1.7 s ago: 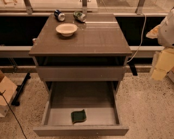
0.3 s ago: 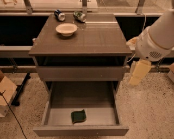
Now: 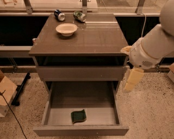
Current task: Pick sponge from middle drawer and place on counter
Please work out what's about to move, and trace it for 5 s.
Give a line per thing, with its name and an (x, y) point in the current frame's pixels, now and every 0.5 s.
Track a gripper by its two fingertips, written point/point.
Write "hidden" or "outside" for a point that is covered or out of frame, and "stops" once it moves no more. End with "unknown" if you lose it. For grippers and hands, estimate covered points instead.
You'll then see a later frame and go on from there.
robot gripper with yellow fingers: (121, 51)/(124, 92) (117, 55)/(120, 95) (111, 60)/(114, 98) (105, 66)/(108, 102) (102, 72)/(103, 106) (99, 78)/(99, 110) (97, 82)/(98, 113) (94, 85)/(94, 115) (89, 89)/(89, 117) (86, 92)/(85, 119) (85, 96)/(84, 121)

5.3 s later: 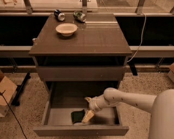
green and yellow sponge: (79, 116) (79, 116) (79, 116) (79, 117) (79, 113) (80, 106) (83, 94) (85, 79) (89, 61) (93, 48) (96, 44)
robot gripper with yellow fingers: (85, 98)/(83, 122) (83, 102)/(81, 124) (82, 104)/(79, 123) (81, 108)/(78, 121) (80, 106)/(79, 118) (82, 99)/(81, 110) (84, 86)/(85, 99) (86, 71)/(88, 84) (90, 53)/(91, 66) (95, 40)/(93, 52) (98, 37)/(95, 48)

